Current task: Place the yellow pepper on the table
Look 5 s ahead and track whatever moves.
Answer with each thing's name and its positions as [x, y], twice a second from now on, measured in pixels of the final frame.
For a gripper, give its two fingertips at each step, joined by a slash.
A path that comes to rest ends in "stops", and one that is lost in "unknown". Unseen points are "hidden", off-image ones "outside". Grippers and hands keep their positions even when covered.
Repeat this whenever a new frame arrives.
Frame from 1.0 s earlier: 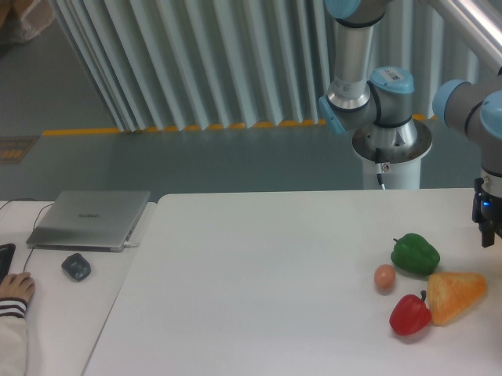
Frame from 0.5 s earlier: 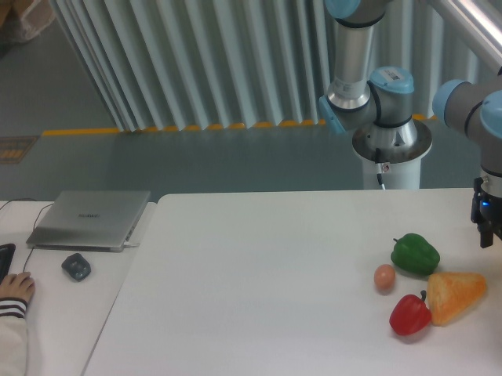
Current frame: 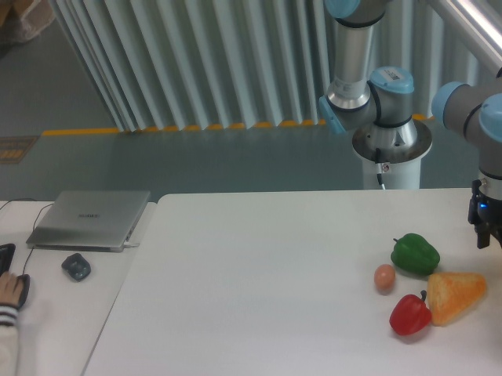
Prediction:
gripper: outside/[486, 248] outside/[485, 258] outside outside outside outside outside outside outside stops

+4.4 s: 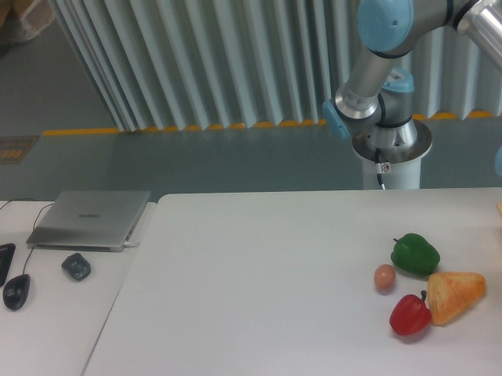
yellow bell pepper: hidden hidden hidden hidden hidden hidden hidden hidden [468, 256] [420, 263] [404, 280]
gripper: outside outside outside outside outside outside outside outside [464, 268]/[445, 249] [421, 272]/[406, 252] [422, 277]/[399, 244]

